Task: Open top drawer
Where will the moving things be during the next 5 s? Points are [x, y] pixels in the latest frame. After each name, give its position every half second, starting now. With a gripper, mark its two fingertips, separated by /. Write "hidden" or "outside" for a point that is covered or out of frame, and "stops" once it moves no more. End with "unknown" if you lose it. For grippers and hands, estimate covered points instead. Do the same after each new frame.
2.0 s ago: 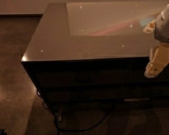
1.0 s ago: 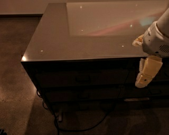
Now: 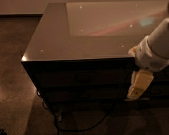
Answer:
robot gripper: [129, 53]/[131, 98] [126, 62]/[129, 108] [124, 72]/[127, 117] [119, 79]/[121, 124] [106, 81]/[109, 125] [97, 82]/[100, 124] [96, 81]/[98, 123] [91, 74]/[94, 114] [87, 70]/[91, 106] [89, 68]/[91, 100] [91, 67]/[91, 98]

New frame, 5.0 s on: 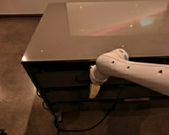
gray drawer with metal handle: [82, 78] [82, 78] [82, 78] [82, 78] [82, 78] [82, 78] [82, 78] [82, 80] [83, 83] [83, 86] [83, 87]
robot gripper: [91, 67]/[91, 98] [93, 65]/[93, 95] [94, 66]/[94, 93] [95, 67]/[94, 94] [96, 68]/[95, 95] [95, 68]/[94, 95] [94, 74]/[93, 92] [94, 83]/[94, 89] [95, 87]/[95, 93] [95, 91]/[96, 96] [95, 93]/[96, 98]

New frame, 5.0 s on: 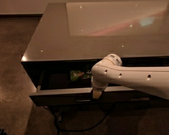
gray drawer with metal handle: [83, 87] [83, 89] [83, 90] [83, 89] [83, 89] [83, 89] [83, 89] [83, 91] [84, 93] [84, 95] [84, 97]
green snack bag: [83, 74] [83, 76] [83, 76] [83, 75] [83, 75] [83, 75] [83, 75] [83, 77] [83, 80] [83, 82] [83, 85]
robot gripper: [95, 93]/[96, 98] [95, 96]/[96, 101] [95, 97]/[96, 102] [94, 93]/[94, 105] [94, 83]/[94, 112] [93, 83]/[93, 112] [93, 84]/[93, 113] [95, 92]/[95, 112] [97, 100]/[97, 112] [98, 106]/[99, 113] [98, 109]/[99, 116]

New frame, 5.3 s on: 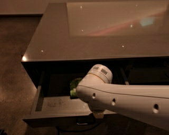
robot gripper: [98, 112]/[99, 118] [97, 109]/[98, 115] [97, 107]/[98, 113] [97, 102]/[97, 116] [97, 91]/[97, 124] [97, 91]/[97, 124] [97, 89]/[97, 122] [97, 94]/[98, 109] [97, 95]/[97, 102] [96, 95]/[96, 99] [92, 95]/[92, 100]

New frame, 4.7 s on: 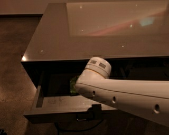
gray drawer with metal handle: [84, 97] [84, 97] [84, 97] [84, 98] [84, 100] stops
green snack bag: [83, 85] [83, 85] [83, 85] [83, 86] [83, 89] stops
robot gripper: [95, 95]/[96, 99] [92, 96]/[92, 100] [91, 97]/[91, 102] [91, 100]/[92, 104] [93, 103]/[93, 108] [93, 104]/[94, 109] [93, 104]/[94, 109] [95, 104]/[95, 108] [97, 103]/[97, 108] stops

